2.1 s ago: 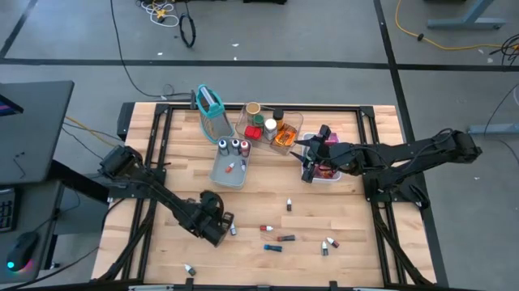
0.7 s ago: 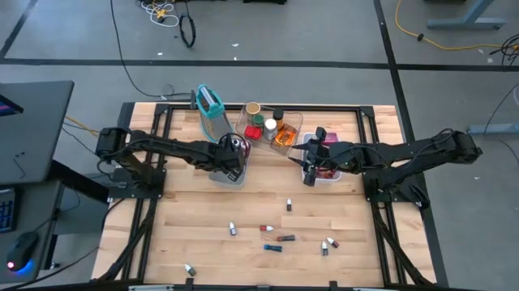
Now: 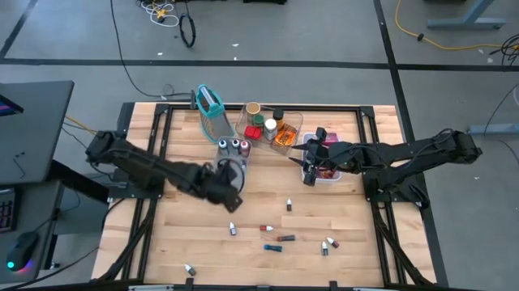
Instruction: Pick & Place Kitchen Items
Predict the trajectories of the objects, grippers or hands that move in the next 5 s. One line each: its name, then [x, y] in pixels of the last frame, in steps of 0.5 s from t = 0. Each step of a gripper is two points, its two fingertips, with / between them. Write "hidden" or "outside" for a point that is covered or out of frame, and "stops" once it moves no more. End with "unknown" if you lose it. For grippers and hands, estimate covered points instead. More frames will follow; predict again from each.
blue dropper bottle with white cap: [233, 229] hidden hidden hidden hidden hidden hidden hidden hidden [237, 163] [237, 163]
robot's left gripper: [231, 183]/[233, 186] [228, 207]/[235, 212] [225, 224]/[234, 227] [228, 228]/[236, 233] [229, 224]/[233, 228] [235, 196]/[238, 198] [231, 165]/[234, 168] [230, 164]/[234, 167] [230, 164]/[235, 168] [232, 179]/[237, 184] [214, 236]/[213, 244]

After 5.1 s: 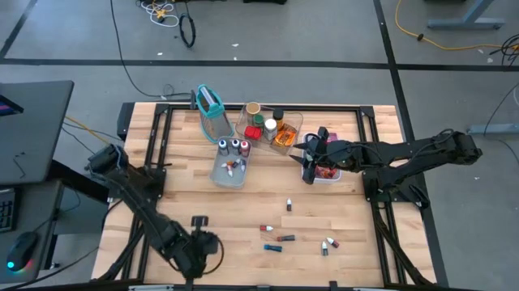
robot's left gripper: [212, 243]/[211, 251] [195, 266]/[192, 273] [194, 272]/[190, 279] [193, 266]/[190, 273] [207, 253]/[207, 257] [235, 208]/[237, 211] [242, 174]/[245, 177] [231, 161]/[235, 164] [231, 156]/[238, 161] stops
robot's right gripper: [290, 155]/[294, 146] [289, 159]/[293, 150] [283, 182]/[285, 173] [280, 182]/[282, 172] [276, 180]/[277, 171] [276, 180]/[277, 171] [274, 180]/[276, 170] stops

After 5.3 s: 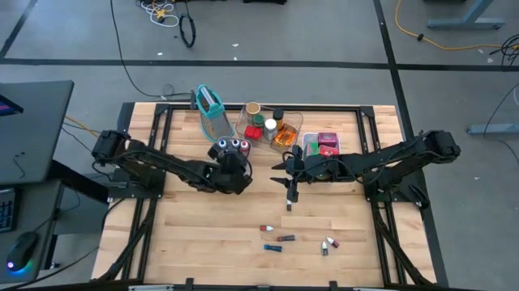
robot's left gripper: [239, 153]/[246, 159] [232, 150]/[239, 157] [234, 158]/[240, 166] [236, 162]/[241, 170] stops
robot's right gripper: [271, 178]/[272, 169] [269, 177]/[270, 167] [274, 182]/[276, 172] [277, 207]/[276, 198] [288, 213]/[286, 199] [288, 215]/[288, 198] [287, 212]/[288, 198] [287, 206]/[289, 199] [287, 206]/[288, 196] [299, 212]/[299, 199] [297, 211]/[297, 207]

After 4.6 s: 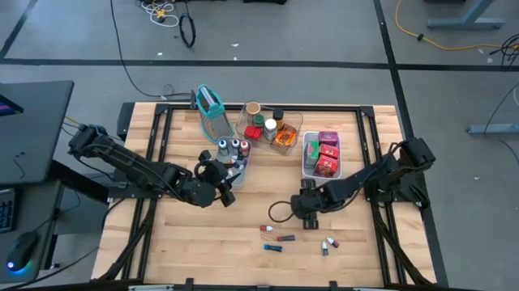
black dropper bottle with white cap: hidden hidden [266, 193] [264, 192] [261, 192] [260, 190] hidden [225, 173] hidden hidden hidden
robot's left gripper: [236, 165]/[241, 173] [237, 168]/[242, 176] [250, 179]/[254, 187] [263, 188]/[264, 197] [263, 187]/[264, 196] [263, 186]/[263, 191] [238, 162]/[240, 165] [221, 157]/[224, 160] [222, 158]/[225, 162] [231, 162]/[234, 166] [230, 158]/[236, 165]
robot's right gripper: [299, 212]/[299, 201] [295, 211]/[295, 208] [271, 201]/[271, 196] [266, 195]/[266, 190] [263, 196]/[262, 192] [263, 194]/[263, 187] [268, 191]/[270, 179] [267, 193]/[268, 180] [266, 199]/[266, 186] [267, 211]/[264, 198] [267, 218]/[263, 205]

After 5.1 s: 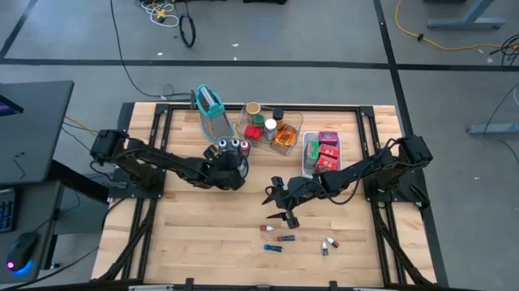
red dropper bottle with white cap: [266, 228] [266, 228] [266, 228] [265, 226] [264, 225] [249, 196] [233, 168] [232, 170] stops
robot's left gripper: [232, 157]/[238, 164] [238, 163]/[242, 171] [237, 159]/[242, 166] [239, 156]/[244, 163] [239, 157]/[244, 165] [221, 156]/[227, 165] stops
robot's right gripper: [267, 218]/[263, 205] [270, 228]/[265, 214] [270, 235]/[266, 221] [268, 234]/[266, 222] [264, 226]/[263, 221] [245, 194]/[245, 190] [233, 163]/[234, 159] [234, 165]/[236, 155] [252, 200]/[251, 189] [279, 234]/[277, 223] [287, 243]/[286, 232]

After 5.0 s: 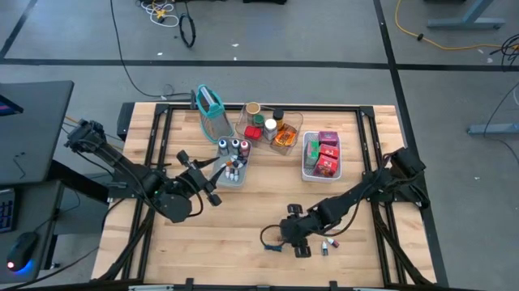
dark bottle with red cap: [286, 238] [286, 238] hidden [245, 169] [230, 162] stops
robot's left gripper: [220, 158]/[226, 166] [218, 155]/[224, 163] [218, 155]/[224, 163] [218, 151]/[224, 159] [218, 145]/[225, 152] [218, 145]/[225, 152] [218, 145]/[225, 152] [231, 164]/[235, 173] [254, 199]/[255, 209] [270, 236]/[267, 246] [269, 245]/[267, 254]
robot's right gripper: [287, 243]/[286, 232] [282, 240]/[280, 230] [275, 230]/[274, 225] [243, 165]/[244, 161] [227, 161]/[228, 156] [229, 160]/[232, 152] [226, 165]/[229, 154] [245, 196]/[246, 184] [275, 219]/[273, 207] [299, 207]/[299, 195] [303, 190]/[305, 178]

